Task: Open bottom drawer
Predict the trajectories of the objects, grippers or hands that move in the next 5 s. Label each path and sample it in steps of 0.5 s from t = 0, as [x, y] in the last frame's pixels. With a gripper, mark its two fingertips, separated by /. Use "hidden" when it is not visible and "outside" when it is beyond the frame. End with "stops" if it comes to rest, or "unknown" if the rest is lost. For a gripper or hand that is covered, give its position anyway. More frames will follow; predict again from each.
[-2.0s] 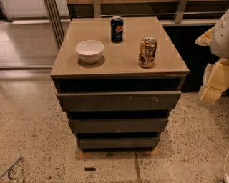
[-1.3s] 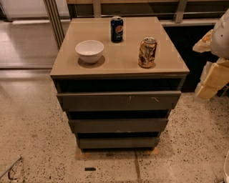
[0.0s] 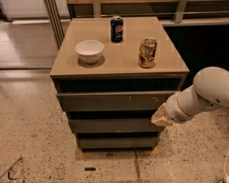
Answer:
robot gripper with yellow fingers: [152, 119]/[151, 122] [152, 122]/[152, 125] [150, 131]/[150, 134] [148, 140]/[148, 142] [145, 146]/[146, 148] [145, 147]/[145, 150] [145, 149]/[145, 152] [141, 151]/[142, 153] [140, 150]/[140, 153] [140, 149]/[141, 153] [140, 146]/[140, 155]

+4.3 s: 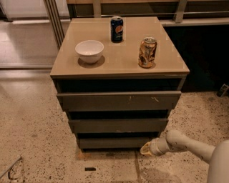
robot gripper with yellow fingers: [141, 150]/[141, 153] [140, 147]/[140, 154] [139, 144]/[139, 156] [139, 141]/[139, 158] [139, 136]/[140, 160] [140, 132]/[140, 162] [139, 132]/[137, 161] [138, 132]/[136, 160] [138, 133]/[137, 159] [139, 133]/[137, 160] [140, 135]/[138, 162]

